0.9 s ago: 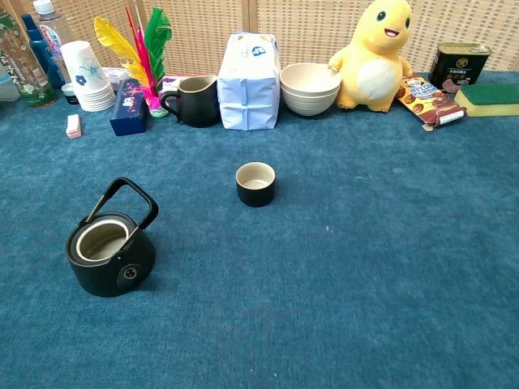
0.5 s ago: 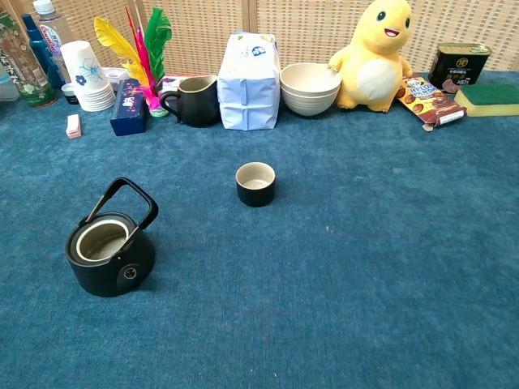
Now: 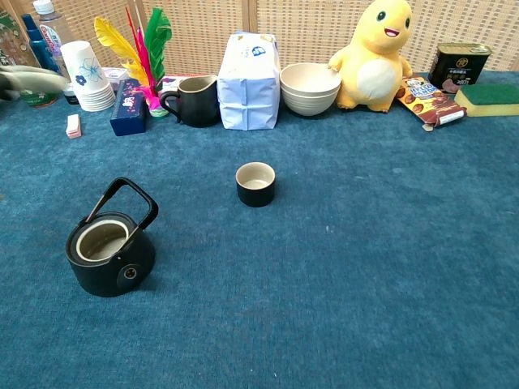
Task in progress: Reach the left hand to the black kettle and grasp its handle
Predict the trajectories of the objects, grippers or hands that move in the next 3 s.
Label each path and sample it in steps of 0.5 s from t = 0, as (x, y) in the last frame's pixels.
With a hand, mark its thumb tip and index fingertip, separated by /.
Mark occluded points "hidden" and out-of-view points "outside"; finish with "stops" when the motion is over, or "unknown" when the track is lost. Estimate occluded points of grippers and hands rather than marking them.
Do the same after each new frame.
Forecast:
black kettle: (112, 246) (112, 246) (112, 246) (112, 246) (128, 238) (129, 177) (111, 143)
five-fingered robot hand: (2, 197)/(68, 83) (102, 214)/(174, 123) (132, 213)/(201, 127) (151, 217)/(200, 164) (153, 196)/(161, 174) (126, 142)/(119, 123) (118, 103)/(99, 80)

